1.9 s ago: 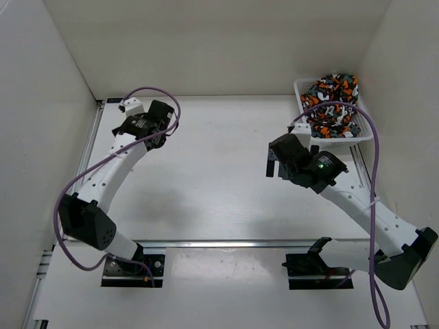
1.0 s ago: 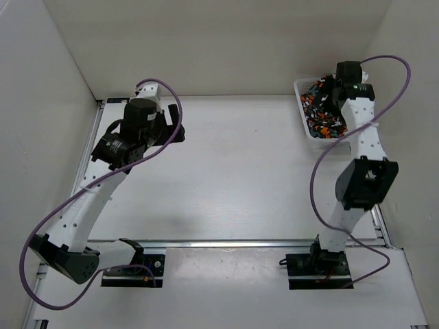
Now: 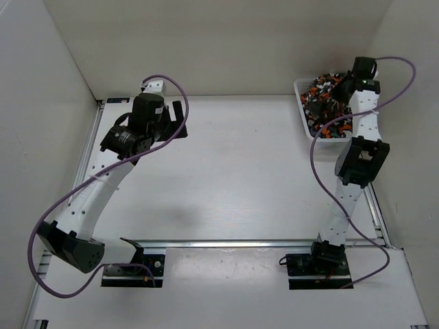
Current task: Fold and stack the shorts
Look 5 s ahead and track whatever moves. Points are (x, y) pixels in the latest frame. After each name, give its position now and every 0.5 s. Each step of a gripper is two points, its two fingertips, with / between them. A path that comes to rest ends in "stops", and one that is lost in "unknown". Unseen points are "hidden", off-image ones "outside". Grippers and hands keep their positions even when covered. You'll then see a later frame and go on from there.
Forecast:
orange camouflage shorts: (331, 107) (300, 92) (244, 168) (234, 178) (230, 181) (226, 145) (199, 154) (199, 154) (199, 154) (217, 161) (223, 164)
robot's left gripper: (160, 130)/(185, 127) (124, 128)/(150, 119) (108, 136)/(136, 125) (162, 158)/(180, 154) (188, 166)/(188, 166) (178, 144)/(178, 144) (172, 173)/(177, 171) (150, 211)/(167, 196) (147, 204)/(162, 188) (157, 223)/(170, 206) (159, 221)/(161, 218)
robot's right gripper: (331, 95)/(331, 95) (292, 19)/(292, 19) (247, 121)/(263, 123) (246, 171)/(255, 172) (248, 206)/(249, 206) (273, 125)/(273, 125) (281, 151)/(289, 153) (242, 171)/(257, 176) (239, 168)/(239, 168) (272, 186)/(272, 186) (281, 189)/(281, 189)

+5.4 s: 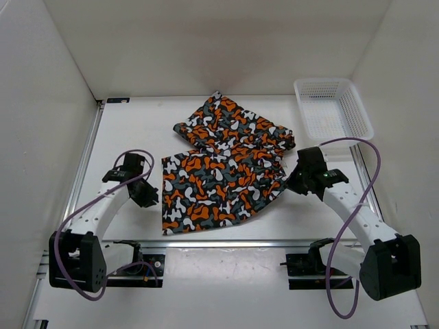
orange camouflage shorts: (225, 164) (225, 164) (228, 165) (230, 166) (230, 166) (230, 165) (229, 158) stops
robot's left gripper: (155, 204)/(157, 201) (162, 213)/(172, 207) (168, 205)/(168, 205) (165, 163)/(166, 163) (162, 213)/(180, 203) (180, 215)/(182, 213) (175, 169)/(175, 169) (170, 172)/(176, 169) (155, 191)/(172, 181) (162, 214)/(180, 202) (174, 208)/(175, 207)

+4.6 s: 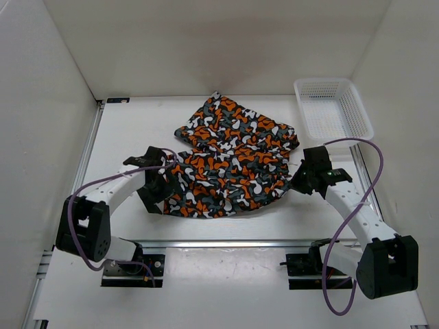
orange camouflage shorts: (228, 158) (230, 154) (233, 140) (230, 113) (228, 140) (223, 144) (207, 154) (203, 178) (215, 183) (213, 172) (211, 177)
robot's left gripper: (162, 212)/(181, 200) (175, 206)/(175, 206) (159, 141)/(159, 141) (140, 118)/(140, 118) (163, 193)/(163, 193) (137, 120)/(137, 120) (50, 113)/(50, 113) (83, 83)/(83, 83) (159, 101)/(159, 101) (149, 94)/(149, 94) (151, 149)/(151, 149)
robot's right gripper: (291, 185)/(291, 185) (291, 187)/(291, 187) (294, 149)/(294, 149) (309, 115)/(309, 115) (294, 195)/(294, 195) (304, 143)/(304, 143) (326, 143)/(326, 143) (323, 131)/(323, 131) (282, 138)/(282, 138) (270, 120)/(270, 120) (282, 144)/(282, 144)

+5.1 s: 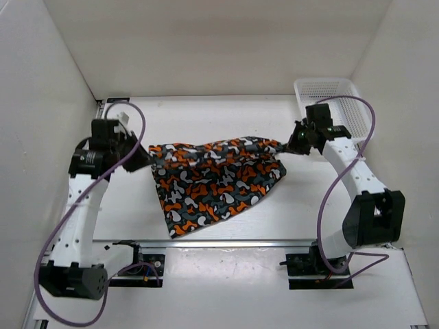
orange camouflage shorts: (211, 181) (219, 188) (218, 190) (217, 191) (215, 191) (225, 188) (234, 182) (223, 181) (217, 184) stops
robot's left gripper: (154, 160)/(154, 160) (171, 211)/(172, 210) (160, 207)/(178, 197) (163, 200)/(178, 192) (156, 190)/(172, 182) (165, 186)/(165, 186) (182, 189)/(182, 189) (187, 182)/(187, 182) (184, 180)/(184, 180) (162, 158)/(164, 157) (191, 160)/(191, 160)
robot's right gripper: (285, 150)/(285, 150) (293, 178)/(295, 179) (287, 174)/(304, 182) (281, 186)/(292, 191) (282, 186)/(286, 188) (292, 181)/(292, 181) (303, 167)/(304, 167) (248, 151)/(249, 151) (206, 175)/(207, 175) (184, 178)/(198, 168) (235, 162)/(235, 162)

